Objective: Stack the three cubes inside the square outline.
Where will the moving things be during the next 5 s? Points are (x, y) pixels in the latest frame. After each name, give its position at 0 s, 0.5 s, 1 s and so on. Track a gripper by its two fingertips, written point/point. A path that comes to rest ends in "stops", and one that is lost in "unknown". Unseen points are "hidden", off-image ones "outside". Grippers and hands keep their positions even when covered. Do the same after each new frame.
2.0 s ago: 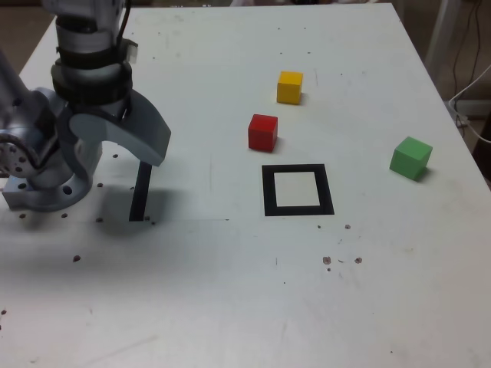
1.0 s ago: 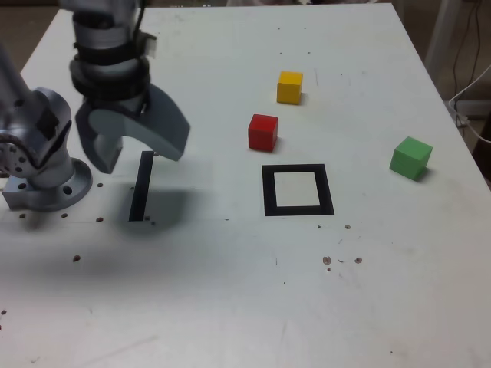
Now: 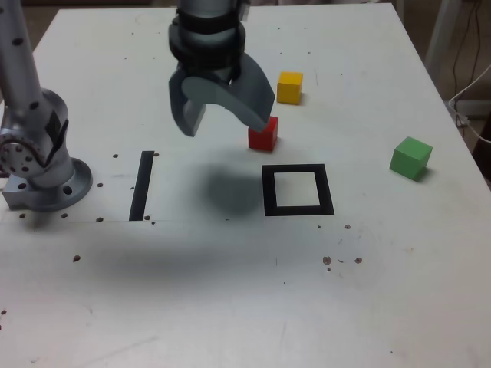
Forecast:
red cube: (263, 133) (263, 133) (263, 133) (262, 133) (252, 131) (255, 135) (272, 147) (284, 163) (294, 174) (297, 177) (297, 177)
gripper: (265, 140)/(199, 124) (284, 132)/(223, 116) (289, 139)/(239, 123) (256, 137)/(238, 130) (255, 139)/(237, 133) (262, 144)/(243, 137) (287, 156)/(265, 152) (295, 171)/(273, 168) (302, 181)/(280, 178) (341, 190)/(277, 180) (327, 152)/(265, 143)

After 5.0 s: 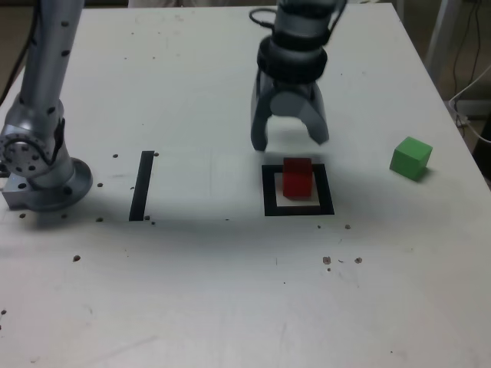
yellow cube: hidden (290, 87) (290, 87) (290, 87) (290, 87) (285, 88) (278, 85) (277, 101) (280, 133) (288, 150) (298, 157)
gripper: (327, 152)/(265, 143) (308, 100)/(250, 90) (312, 98)/(258, 83) (309, 104)/(268, 89) (288, 102)/(270, 95) (290, 104)/(273, 98) (287, 96)/(269, 90) (289, 119)/(266, 116) (285, 161)/(261, 157) (299, 174)/(276, 170) (306, 179)/(283, 174)

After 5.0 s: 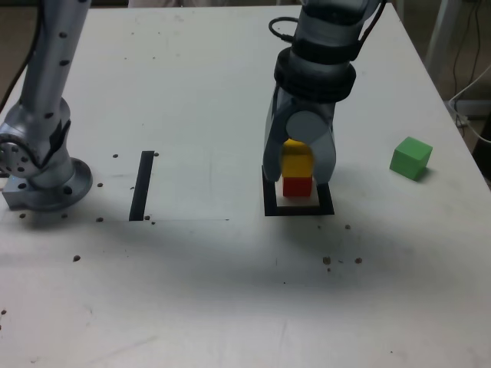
green cube: (411, 158) (411, 158) (411, 158) (411, 158) (411, 158) (411, 158) (411, 158) (409, 157) (402, 155) (393, 130) (375, 94)
gripper: (306, 179)/(283, 174) (349, 182)/(281, 169) (347, 157)/(278, 144) (390, 128)/(319, 106) (421, 155)/(354, 122) (436, 167)/(375, 134) (441, 182)/(386, 151) (412, 173)/(389, 160) (408, 170)/(389, 159) (404, 165)/(386, 154) (388, 107)/(365, 99)

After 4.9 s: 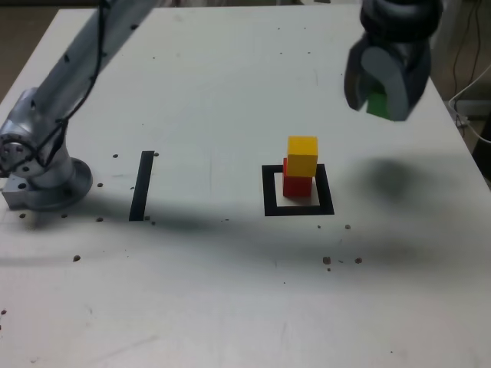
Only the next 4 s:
green cube: (385, 98) (337, 77) (305, 104) (299, 116) (300, 122) (302, 129) (303, 135) stops
gripper: (398, 117)/(376, 108) (353, 92)/(327, 88) (319, 119)/(293, 115) (313, 131)/(288, 126) (308, 147)/(284, 142) (318, 150)/(289, 144) (355, 156)/(283, 141) (305, 101)/(230, 92) (222, 134)/(149, 122)

